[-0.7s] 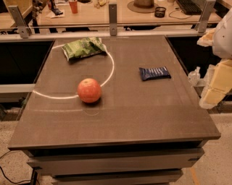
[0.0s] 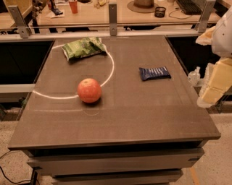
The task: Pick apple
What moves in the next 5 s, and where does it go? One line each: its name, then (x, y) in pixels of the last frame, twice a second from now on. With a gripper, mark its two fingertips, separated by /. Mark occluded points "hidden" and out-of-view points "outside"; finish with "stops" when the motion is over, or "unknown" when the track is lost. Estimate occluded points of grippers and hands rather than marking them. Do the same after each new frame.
robot gripper: (201, 103)/(197, 42) (175, 106)/(183, 43) (149, 108)/(169, 45) (123, 110)/(151, 47) (106, 112)/(132, 52) (98, 113)/(120, 58) (99, 114)/(116, 62) (96, 109)/(118, 60) (91, 108)/(115, 61) (86, 108)/(109, 64) (82, 105)/(101, 68)

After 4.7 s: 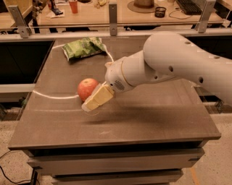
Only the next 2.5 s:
red apple: (89, 90) (89, 90) (89, 89) (89, 88) (88, 82) (87, 77)
robot gripper: (84, 108)/(106, 65) (81, 104)/(99, 69) (79, 100)/(92, 73) (77, 97)/(86, 76) (76, 90)/(85, 70) (75, 84)/(84, 64)

